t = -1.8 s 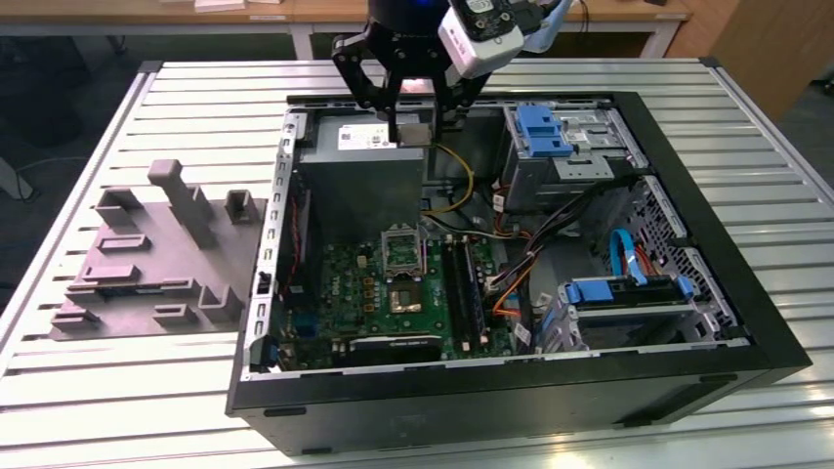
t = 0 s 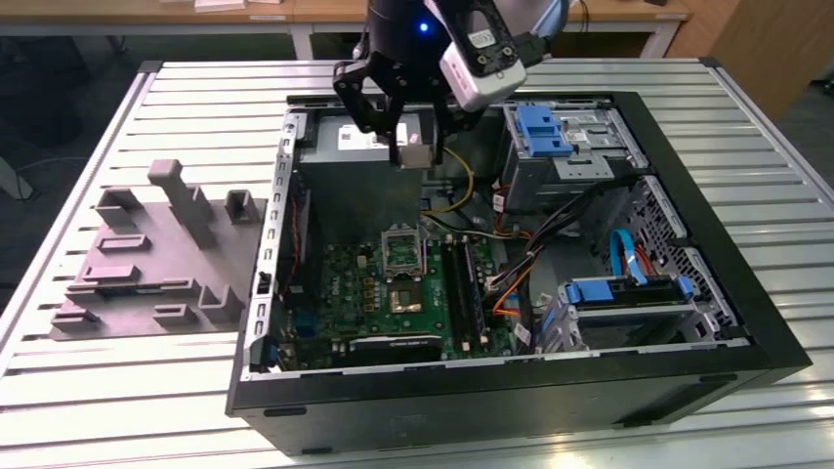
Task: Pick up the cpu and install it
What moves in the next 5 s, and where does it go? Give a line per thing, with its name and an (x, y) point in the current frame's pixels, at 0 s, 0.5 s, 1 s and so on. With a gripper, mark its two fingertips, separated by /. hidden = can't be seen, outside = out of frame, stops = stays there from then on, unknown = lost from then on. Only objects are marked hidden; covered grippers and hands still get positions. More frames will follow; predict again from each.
square silver CPU chip: (416, 156) (416, 159) (416, 162) (416, 164) (416, 166) (416, 168) (416, 170) (416, 170) (416, 171) stops
gripper: (437, 161)/(399, 163) (438, 167)/(400, 169) (438, 168)/(400, 170) (438, 169)/(400, 171) (438, 172)/(400, 174) (438, 173)/(400, 175) (439, 176)/(401, 178) (439, 177)/(401, 179) stops

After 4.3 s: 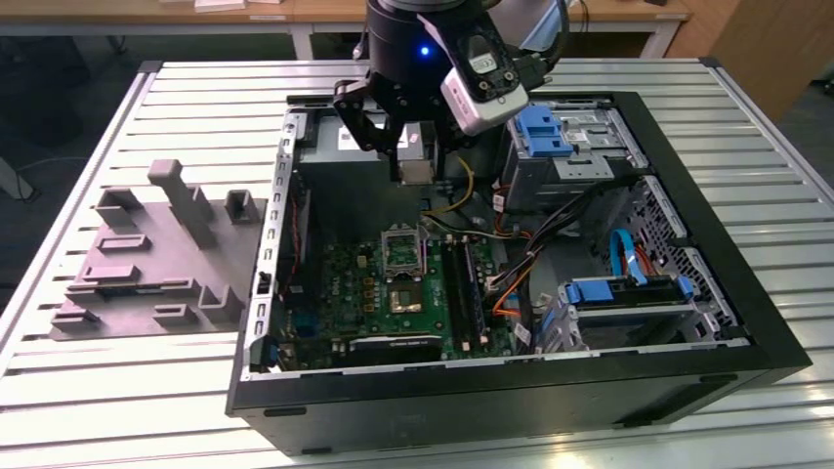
square silver CPU chip: (416, 172) (416, 175) (416, 182) (416, 189) (416, 195) (416, 201) (416, 205) (416, 205) (415, 206) (415, 208) (413, 217)
gripper: (439, 177)/(401, 179) (439, 179)/(401, 181) (438, 187)/(401, 189) (438, 194)/(401, 196) (438, 200)/(402, 202) (438, 210)/(402, 212) (438, 210)/(402, 212) (438, 210)/(402, 212) (438, 210)/(402, 212) (437, 212)/(401, 215) (435, 222)/(400, 225)

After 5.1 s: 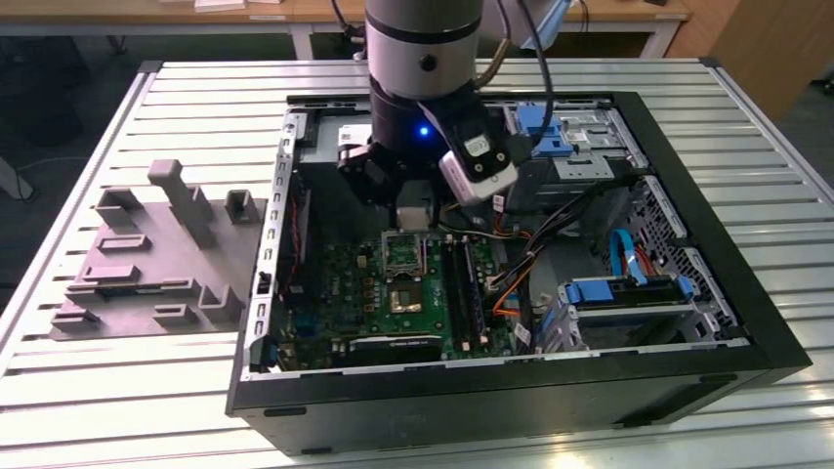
square silver CPU chip: (413, 219) (413, 226) (412, 233) (412, 234) (411, 236) (411, 241) (410, 248) (410, 255) (410, 263) (409, 271) (409, 276)
gripper: (435, 224)/(400, 227) (434, 231)/(399, 234) (435, 238)/(399, 241) (435, 239)/(400, 242) (435, 242)/(400, 245) (434, 249)/(400, 251) (434, 254)/(400, 257) (434, 260)/(400, 262) (433, 268)/(399, 271) (433, 276)/(399, 279) (433, 282)/(399, 284)

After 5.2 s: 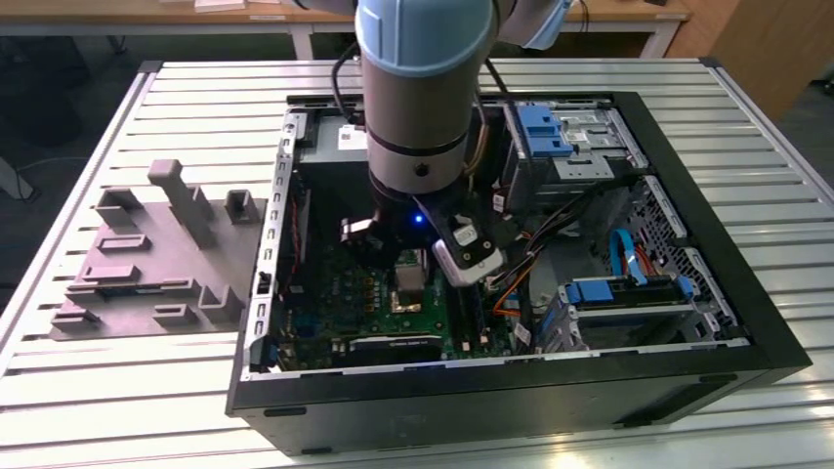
square silver CPU chip: (409, 278) (409, 280) (409, 285) (409, 288) (408, 290) stops
gripper: (433, 284)/(400, 286) (432, 286)/(399, 289) (432, 292)/(399, 295) (431, 295)/(399, 298) (431, 296)/(399, 299) (428, 298)/(397, 301) stops

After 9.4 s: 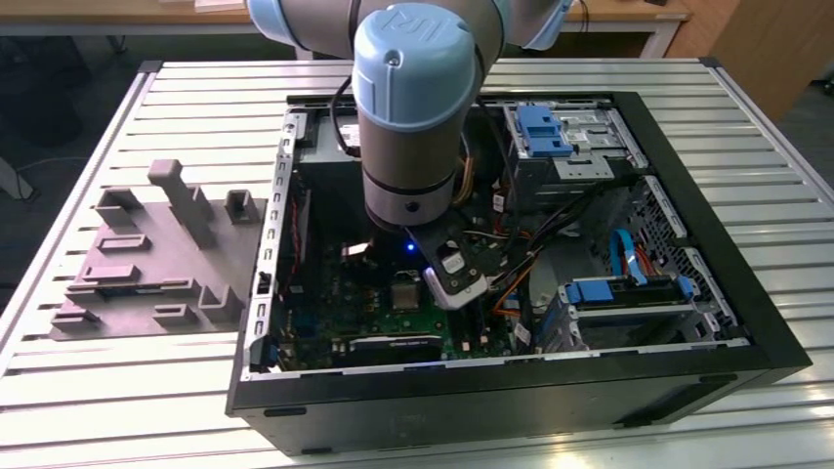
gripper: (428, 300)/(394, 303) (428, 297)/(393, 300) (424, 295)/(397, 297) (414, 296)/(406, 297) (411, 296)/(410, 297) (411, 296)/(410, 296) (411, 296)/(410, 296) (411, 295)/(410, 295) stops

